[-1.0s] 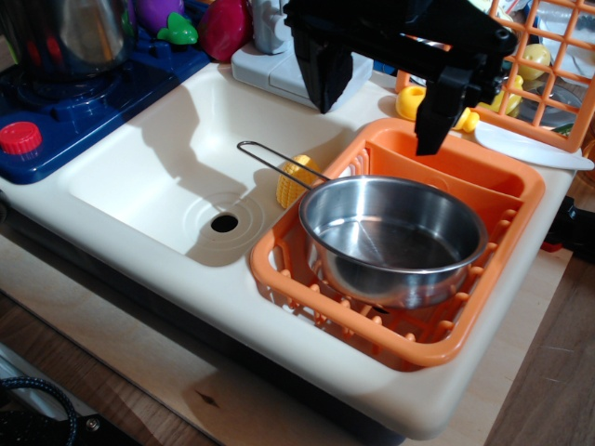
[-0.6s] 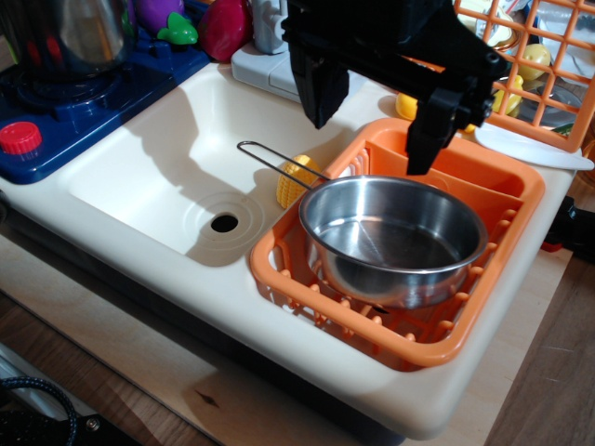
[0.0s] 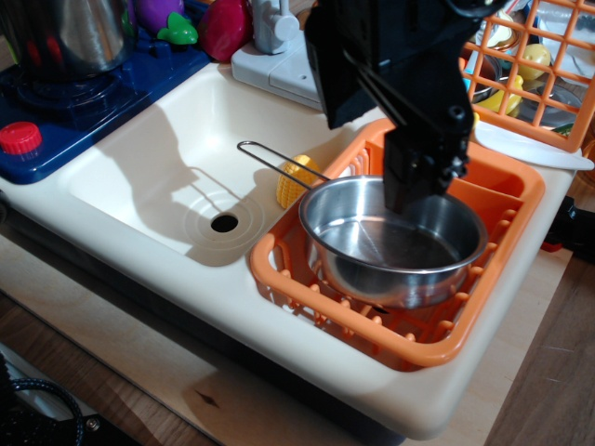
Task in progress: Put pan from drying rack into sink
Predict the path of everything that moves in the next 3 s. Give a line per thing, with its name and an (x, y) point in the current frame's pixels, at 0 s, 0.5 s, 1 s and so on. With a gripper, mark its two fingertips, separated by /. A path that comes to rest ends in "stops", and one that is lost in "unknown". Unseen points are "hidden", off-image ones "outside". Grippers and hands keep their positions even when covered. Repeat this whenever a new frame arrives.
small steel pan with wire handle: (390, 238) (390, 238) (390, 238) (389, 239) (372, 221) (302, 128) (193, 100)
black robot gripper: (333, 127)/(393, 212) (381, 176)/(426, 272) (392, 241)/(434, 335) (386, 271)/(413, 335) (394, 280)/(403, 302) (338, 191)/(345, 211) (224, 165)/(232, 185)

